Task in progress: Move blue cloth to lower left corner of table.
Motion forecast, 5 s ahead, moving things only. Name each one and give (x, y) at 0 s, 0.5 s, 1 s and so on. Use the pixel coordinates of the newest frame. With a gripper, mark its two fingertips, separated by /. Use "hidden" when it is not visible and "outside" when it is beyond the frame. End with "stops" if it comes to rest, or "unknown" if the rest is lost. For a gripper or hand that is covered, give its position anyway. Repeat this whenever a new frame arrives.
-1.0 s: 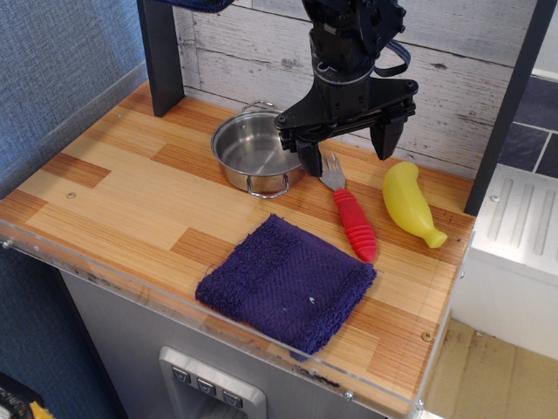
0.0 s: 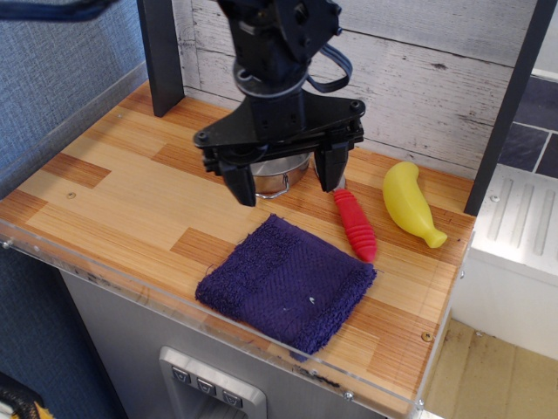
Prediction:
dark blue cloth: (286, 285) (286, 285) (286, 285) (288, 279) (286, 273) (231, 246) (158, 205) (122, 184) (104, 178) (111, 182) (118, 186)
black robot gripper: (250, 206)/(328, 191) (252, 253)/(329, 252) (271, 295)/(344, 307) (278, 296)/(346, 302) (276, 291)/(344, 295) (221, 262)/(285, 262) (149, 219)/(208, 214) (114, 197)/(171, 189) (96, 188)/(153, 180) (103, 158)/(163, 147) (110, 128)/(173, 114)

